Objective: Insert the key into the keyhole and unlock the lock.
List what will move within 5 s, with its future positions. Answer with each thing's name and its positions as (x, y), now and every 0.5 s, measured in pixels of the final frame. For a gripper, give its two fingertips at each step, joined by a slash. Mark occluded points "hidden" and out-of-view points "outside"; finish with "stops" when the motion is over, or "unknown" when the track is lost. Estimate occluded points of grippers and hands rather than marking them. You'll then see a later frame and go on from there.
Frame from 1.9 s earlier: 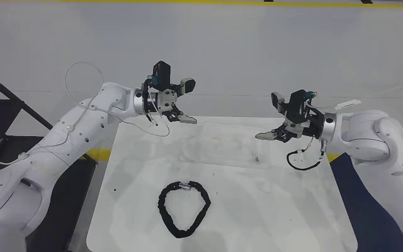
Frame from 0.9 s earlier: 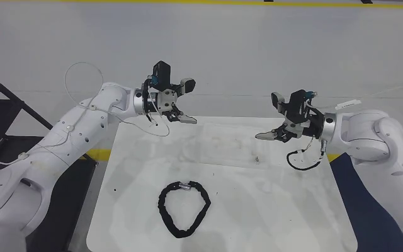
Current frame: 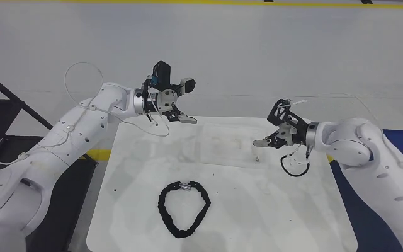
small silver key: (257, 159) (257, 159) (257, 159) (257, 159) (257, 159) (257, 159) hidden hidden (255, 147) (261, 138) (269, 125)
right gripper: (273, 110)/(253, 143) (271, 137)/(244, 152) (268, 144)/(241, 156) (266, 151)/(241, 162) (264, 155)/(245, 164) (260, 156)/(252, 160) (258, 157)/(254, 159) (259, 154)/(256, 156) (258, 148)/(255, 150) (264, 136)/(262, 139) (273, 124)/(271, 129)

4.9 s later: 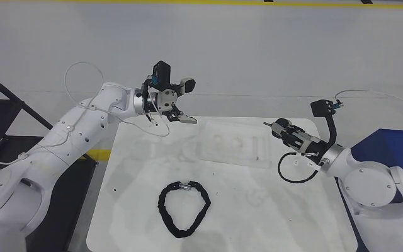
black chain lock: (184, 209) (184, 209) (184, 209) (184, 209) (184, 209) (184, 209) (184, 208) (185, 208) (185, 208) (195, 201) (208, 192)
small silver key: (269, 125) (269, 125) (269, 125) (269, 125) (269, 125) (269, 125) (269, 125) (269, 125) (269, 125) (261, 137) (251, 152)
left gripper: (194, 83)/(196, 122) (194, 83)/(196, 122) (198, 123)/(198, 160) (198, 155)/(192, 188) (193, 161)/(187, 194) (188, 166)/(181, 200) (188, 170)/(182, 197) (189, 174)/(185, 190) (189, 178)/(188, 184) (201, 174)/(199, 179) (215, 169)/(213, 174)
right gripper: (273, 124)/(271, 129) (273, 124)/(271, 129) (273, 124)/(271, 129) (273, 124)/(271, 129) (273, 124)/(271, 129) (273, 124)/(271, 129) (273, 124)/(271, 129) (273, 124)/(271, 129) (273, 124)/(271, 129) (265, 135)/(263, 140) (254, 149)/(252, 154)

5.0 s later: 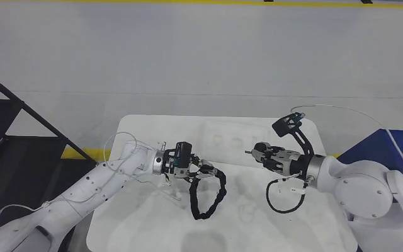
black chain lock: (208, 192) (213, 188) (218, 184) (222, 181) (224, 178) (226, 175) (227, 174) (227, 175) (228, 176) (229, 178) (230, 178)
small silver key: (251, 152) (248, 158) (245, 163) (242, 167) (238, 165) (234, 163) (231, 163) (232, 164) (232, 165) (230, 167) (228, 162)
left gripper: (215, 169)/(213, 174) (218, 168)/(217, 173) (222, 167)/(220, 173) (225, 166)/(223, 172) (226, 164)/(224, 170) (227, 161)/(225, 168) (228, 161)/(227, 167) (230, 162)/(228, 168) (232, 163)/(230, 169) (232, 163)/(230, 170) (230, 160)/(227, 166)
right gripper: (254, 149)/(252, 154) (251, 154)/(249, 158) (249, 158)/(246, 163) (246, 162)/(243, 167) (239, 160)/(239, 166) (233, 159)/(234, 164) (229, 159)/(231, 164) (231, 160)/(232, 165) (232, 161)/(232, 166) (233, 160)/(228, 169) (238, 143)/(217, 171)

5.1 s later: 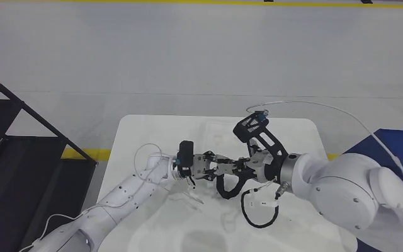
black chain lock: (230, 178) (223, 173) (217, 173) (218, 173) (222, 172) (224, 172) (224, 174) (225, 176) (226, 177) (226, 180) (224, 186)
small silver key: (227, 161) (231, 152) (233, 149) hidden hidden hidden hidden hidden (233, 169) (230, 171) (226, 186)
left gripper: (229, 159)/(227, 165) (227, 153)/(225, 160) (225, 151)/(224, 159) (226, 152)/(224, 160) (227, 151)/(226, 160) (228, 153)/(227, 161) (230, 158)/(228, 166) (231, 163)/(229, 171) (232, 165)/(230, 174) (228, 168)/(226, 176) (221, 182)/(219, 189)
right gripper: (239, 140)/(215, 171) (242, 142)/(222, 180) (245, 142)/(228, 182) (243, 141)/(229, 182) (238, 138)/(227, 184) (235, 140)/(226, 182) (232, 148)/(227, 175) (230, 156)/(228, 168) (232, 162)/(231, 167) (231, 168)/(229, 171) (232, 175)/(230, 179)

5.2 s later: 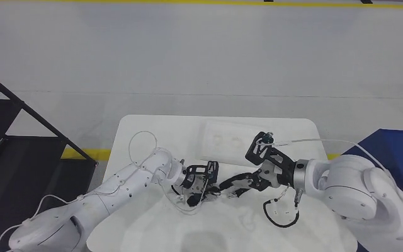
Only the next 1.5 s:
small silver key: (225, 195) (237, 200) (239, 203) (239, 203)
left gripper: (219, 190)/(216, 197) (219, 149)/(215, 180) (210, 99)/(208, 139) (205, 80)/(203, 122)
right gripper: (235, 178)/(232, 183) (255, 142)/(238, 173) (260, 108)/(245, 148) (259, 89)/(247, 131)

